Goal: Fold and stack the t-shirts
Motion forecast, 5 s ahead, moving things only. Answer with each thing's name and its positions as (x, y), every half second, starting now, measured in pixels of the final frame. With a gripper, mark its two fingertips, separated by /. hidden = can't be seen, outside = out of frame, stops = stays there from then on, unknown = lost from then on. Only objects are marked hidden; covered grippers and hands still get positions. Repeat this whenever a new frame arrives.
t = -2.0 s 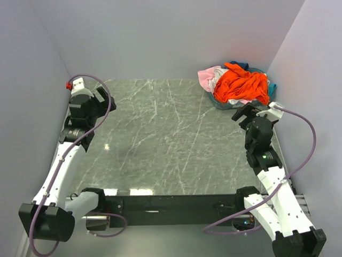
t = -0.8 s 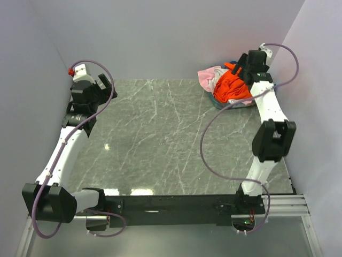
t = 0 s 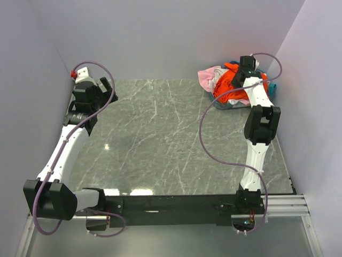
orange t-shirt: (241, 85) (239, 84) (202, 80) (171, 85) (174, 121) (174, 121) (174, 121) (173, 120) (170, 119) (168, 118) (161, 107)
robot's left gripper: (96, 99)/(114, 91) (98, 101)/(116, 95) (98, 102)/(116, 96) (99, 104)/(116, 98) (115, 121)/(129, 116) (138, 133)/(147, 130) (145, 127)/(151, 124) (152, 124)/(152, 124) (135, 107)/(135, 107) (133, 106)/(133, 106) (100, 62)/(100, 62)
robot's right gripper: (235, 86)/(235, 86) (237, 77)/(237, 77) (225, 35)/(225, 35) (189, 41)/(189, 41) (184, 123)/(195, 125) (180, 120)/(190, 123) (180, 121)/(190, 123) (182, 120)/(192, 122) (186, 130)/(196, 133) (191, 137)/(192, 138) (201, 102)/(201, 102)

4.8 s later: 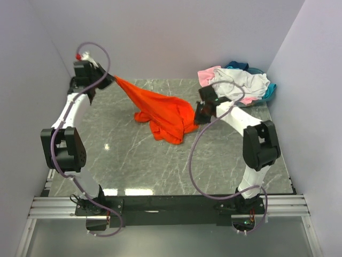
orange t-shirt: (162, 113) (158, 94) (153, 94) (147, 120) (144, 131) stops
robot's left gripper: (115, 79)/(115, 79) (79, 41)/(79, 41) (61, 29)/(61, 29) (96, 64)/(108, 58) (144, 97)/(156, 96) (182, 138)/(187, 142) (189, 154)/(192, 157) (184, 154)/(187, 156) (184, 156)/(187, 159) (181, 158)/(185, 161) (185, 156)/(187, 158)
robot's right gripper: (195, 124)/(195, 124) (215, 79)/(215, 79) (223, 75)/(223, 75) (191, 125)/(197, 126) (190, 134)/(195, 134) (205, 134)/(209, 136) (212, 136)/(216, 139) stops

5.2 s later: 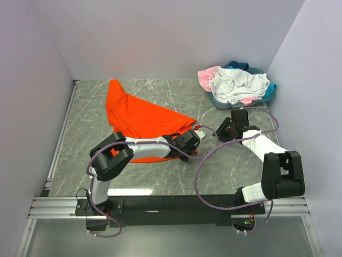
orange t-shirt: (144, 131) (144, 131) (144, 130) (144, 130) (144, 129) (144, 128) (145, 110) (145, 81) (138, 68) (146, 101) (157, 102)
robot's left gripper: (187, 156)/(187, 156) (173, 134)/(173, 134) (149, 116)/(149, 116) (134, 104)/(134, 104) (129, 99)/(129, 99) (125, 96)/(125, 96) (120, 67)/(120, 67) (93, 26)/(93, 26) (46, 1)/(46, 1) (70, 4)/(70, 4) (94, 39)/(94, 39)
robot's right gripper: (214, 134)/(217, 137) (213, 135)/(216, 138) (192, 140)/(197, 142) (192, 145)/(197, 147) (191, 149)/(196, 150) (195, 150)/(195, 150) (199, 131)/(199, 131) (213, 68)/(213, 68) (245, 40)/(245, 40) (236, 39)/(236, 39) (226, 56)/(226, 56)

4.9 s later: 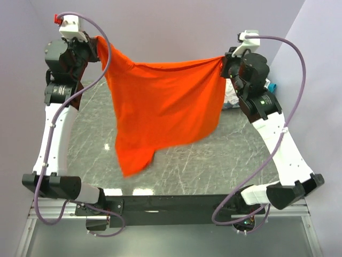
orange t-shirt: (159, 105) (144, 84) (141, 99) (152, 138) (150, 150) (149, 151) (149, 151) (145, 146) (142, 136) (142, 131) (142, 130)
robot's left gripper: (96, 38)/(96, 38) (59, 28)/(59, 28) (43, 17)/(43, 17) (109, 63)/(116, 64) (104, 75)/(120, 72) (101, 128)/(115, 119) (104, 134)/(116, 125) (106, 119)/(118, 112) (110, 104)/(122, 98) (117, 98)/(129, 93) (110, 96)/(123, 91)
robot's right gripper: (224, 57)/(224, 57) (242, 49)/(242, 49) (250, 36)/(250, 36) (199, 66)/(199, 66) (189, 84)/(199, 83) (170, 104)/(180, 102) (169, 120)/(179, 119) (173, 126)/(182, 127) (178, 119)/(187, 121) stops

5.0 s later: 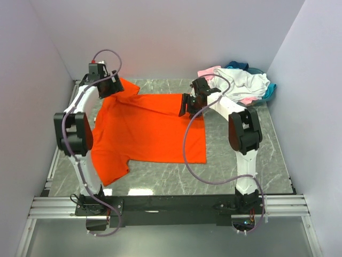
orange t-shirt: (142, 130) (142, 129) (143, 126) (145, 121) (146, 118) (147, 116) (147, 116) (147, 115) (149, 111) stops
robot's left gripper: (111, 95)/(124, 90) (112, 116)/(125, 110) (110, 115)/(122, 109) (115, 103)/(126, 98) (120, 98)/(131, 93) (114, 99)/(126, 94) (116, 114)/(128, 109) (118, 113)/(130, 106) (120, 105)/(131, 99) (108, 110)/(120, 103) (103, 143)/(112, 136)
robot's right gripper: (179, 116)/(188, 118) (178, 126)/(187, 128) (175, 121)/(184, 123) (180, 113)/(188, 116) (182, 108)/(190, 111) (176, 105)/(185, 107) (173, 120)/(182, 121) (174, 123)/(183, 124) (177, 115)/(186, 117) stops

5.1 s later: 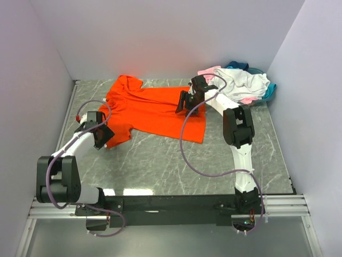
orange t-shirt: (149, 110) (149, 110) (149, 110) (149, 110) (149, 110) (149, 110) (149, 110) (149, 112) (148, 118) stops
robot's left gripper: (103, 144)/(111, 137) (107, 147)/(112, 141) (109, 144)/(110, 143) (107, 142)/(107, 142) (106, 142)/(106, 142) (106, 142)/(106, 142) (105, 142)/(105, 142) (96, 126)/(96, 126) (89, 139)/(89, 139) (94, 140)/(94, 140) (103, 128)/(103, 128)
robot's right gripper: (176, 113)/(185, 115) (176, 114)/(184, 117) (177, 113)/(185, 115) (185, 123)/(194, 125) (196, 139)/(203, 141) (198, 141)/(203, 142) (200, 142)/(200, 142) (201, 144)/(201, 144) (202, 155)/(202, 155) (203, 157)/(203, 157) (204, 152)/(204, 152)

